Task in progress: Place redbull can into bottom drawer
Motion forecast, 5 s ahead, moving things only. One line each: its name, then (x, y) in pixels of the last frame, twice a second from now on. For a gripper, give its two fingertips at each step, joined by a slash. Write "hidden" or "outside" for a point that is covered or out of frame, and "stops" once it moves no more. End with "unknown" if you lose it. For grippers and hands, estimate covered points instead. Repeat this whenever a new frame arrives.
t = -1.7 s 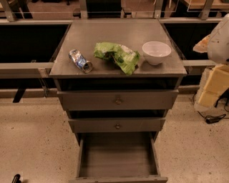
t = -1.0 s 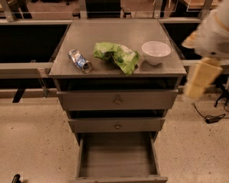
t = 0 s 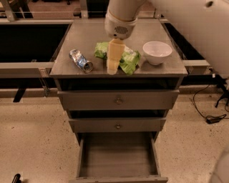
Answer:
blue and silver Red Bull can: (81, 61) (81, 61) (81, 61) (81, 61) (79, 62) (78, 63) (74, 65) (72, 66) (84, 78) (100, 97) (105, 108)
robot gripper with yellow fingers: (112, 73)/(113, 61) (94, 75)/(97, 63) (82, 76)/(87, 64) (74, 78)/(80, 65) (73, 77)/(79, 65) (75, 76)/(80, 64) (76, 75)/(80, 64) (79, 75)/(81, 65) (95, 86)/(95, 75) (114, 103)/(110, 91) (118, 113)/(112, 101)

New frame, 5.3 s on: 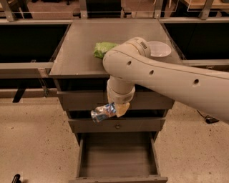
blue and silver Red Bull can: (106, 112) (109, 129) (108, 145) (110, 146) (113, 149) (114, 153) (114, 154) (114, 154) (114, 153) (114, 155) (114, 158)
robot gripper with yellow fingers: (119, 117)/(113, 104) (121, 134)/(115, 122) (120, 149)/(114, 139) (120, 151)/(115, 140) (122, 154)/(118, 143) (122, 159)/(118, 148) (122, 160)/(119, 149) (121, 160)/(119, 149) (121, 159)/(118, 149) (120, 161)/(118, 150) (120, 164)/(118, 153)

